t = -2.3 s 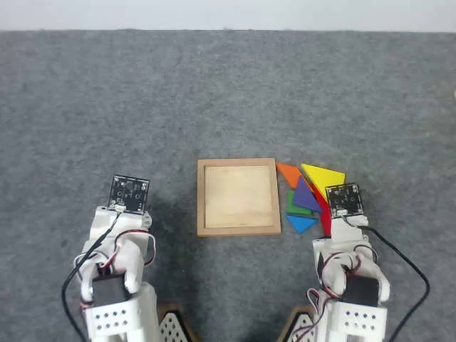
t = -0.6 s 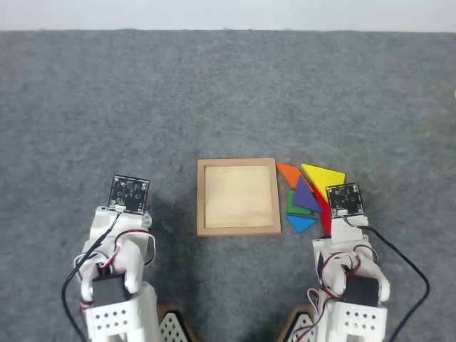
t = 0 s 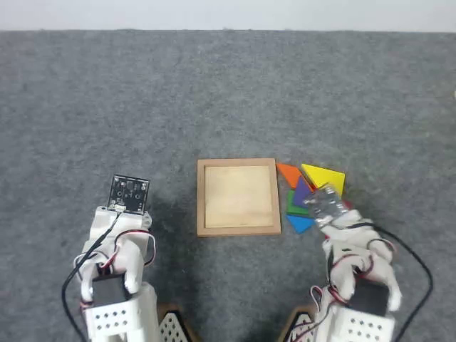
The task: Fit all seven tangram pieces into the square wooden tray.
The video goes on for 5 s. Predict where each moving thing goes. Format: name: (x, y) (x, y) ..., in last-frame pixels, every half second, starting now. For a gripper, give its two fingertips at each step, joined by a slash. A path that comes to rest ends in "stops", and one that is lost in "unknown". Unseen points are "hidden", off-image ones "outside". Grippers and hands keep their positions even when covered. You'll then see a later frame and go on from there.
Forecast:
yellow large triangle: (327, 181) (327, 181) (327, 181) (322, 175) (316, 168) (315, 164) (317, 164) (321, 169) (326, 178) (331, 188) (334, 197)
red large triangle: (330, 209) (331, 210) (331, 211) (333, 214) (335, 217) stops
purple medium triangle: (305, 197) (304, 198) (303, 199) (303, 201) (304, 202) (304, 203) (304, 203) (304, 203) (304, 203) (303, 204) (303, 209)
right gripper: (327, 227)/(333, 222) (322, 208)/(334, 198) (317, 189)/(335, 174) (319, 186)/(337, 170) (323, 186)/(340, 171) (321, 182)/(337, 167) (315, 174)/(330, 160) (316, 175)/(331, 162) (322, 181)/(336, 168) (328, 190)/(341, 177) (332, 199)/(345, 186)

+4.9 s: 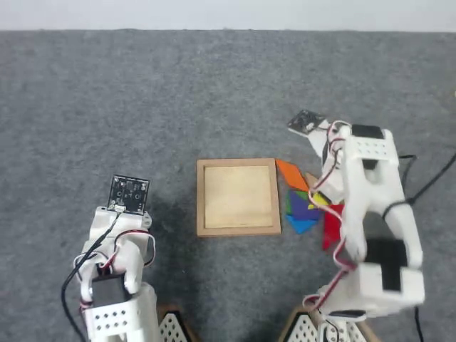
yellow large triangle: (333, 199) (334, 186) (335, 173) (342, 164) (331, 157) (245, 161) (226, 185) (233, 178) (235, 174) stops
right gripper: (332, 201)/(345, 187) (333, 192)/(346, 178) (334, 184)/(347, 169) (339, 173)/(352, 160) (327, 164)/(339, 152) (249, 174)/(255, 157) (234, 200)/(237, 181) (238, 189)/(239, 171) (244, 177)/(249, 157) (244, 153)/(254, 137) (253, 170)/(263, 158)

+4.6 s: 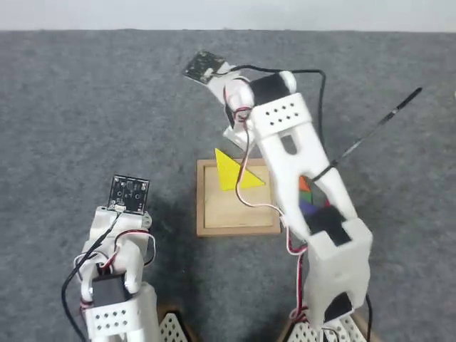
yellow large triangle: (234, 174) (234, 174) (234, 174) (236, 175) (241, 177) stops
orange parallelogram: (292, 175) hidden hidden hidden (298, 169) stops
purple medium triangle: (303, 209) (303, 209) (303, 209) (303, 209) (303, 209) (303, 209) (308, 207) (313, 204) stops
right gripper: (244, 148)/(255, 133) (255, 176)/(264, 164) (261, 193)/(269, 183) (265, 185)/(272, 177) (288, 172)/(294, 167) (319, 192)/(326, 189) (327, 211)/(336, 209) (331, 205)/(347, 202) (333, 182)/(355, 177) (332, 207)/(358, 204) (334, 211)/(359, 209)

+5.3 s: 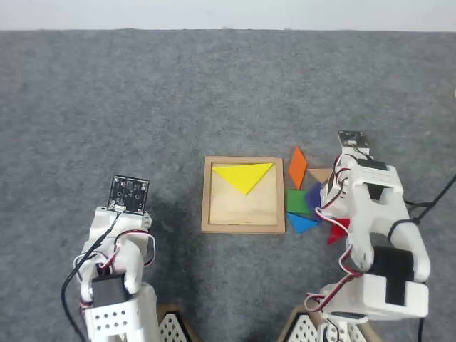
red large triangle: (346, 217) (345, 216) (344, 215) (327, 212) (285, 205) (243, 199) (224, 194) (215, 194) (218, 197) (221, 197) (226, 197)
right gripper: (335, 213)/(361, 212) (336, 212)/(359, 212) (337, 212)/(358, 212) (320, 209)/(341, 209) (278, 202)/(299, 200) (236, 196)/(256, 192) (217, 193)/(238, 189) (209, 194)/(229, 191) (209, 199)/(232, 195) (219, 192)/(239, 188) (231, 182)/(246, 179)

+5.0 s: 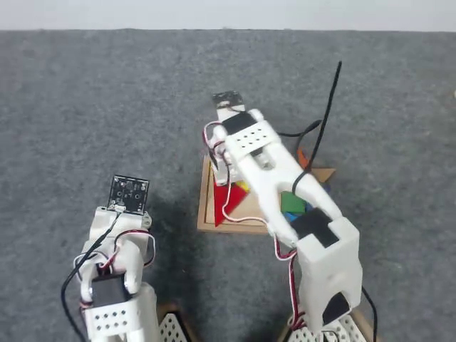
red large triangle: (226, 197) (222, 200) (220, 200) (219, 200) (217, 193) stops
right gripper: (231, 182)/(246, 179) (236, 190)/(245, 187) (234, 192)/(242, 189) (231, 215)/(238, 212) (231, 204)/(238, 201) (238, 182)/(245, 179) (248, 193)/(255, 190) (246, 187)/(254, 184) (261, 171)/(272, 167) (288, 170)/(307, 166) (289, 168)/(309, 166)

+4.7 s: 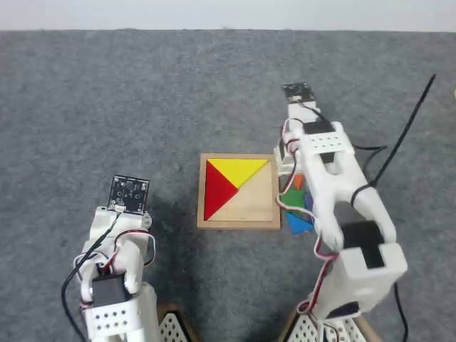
orange parallelogram: (297, 167) (299, 162) hidden hidden hidden hidden hidden hidden hidden hidden (374, 214)
right gripper: (289, 170)/(310, 167) (290, 167)/(309, 165) (293, 164)/(311, 162) (340, 162)/(357, 162) (392, 188)/(409, 191) (412, 218)/(429, 221) (406, 221)/(423, 222) (398, 220)/(415, 221) (390, 220)/(407, 219) (384, 219)/(402, 218) (367, 206)/(386, 205)

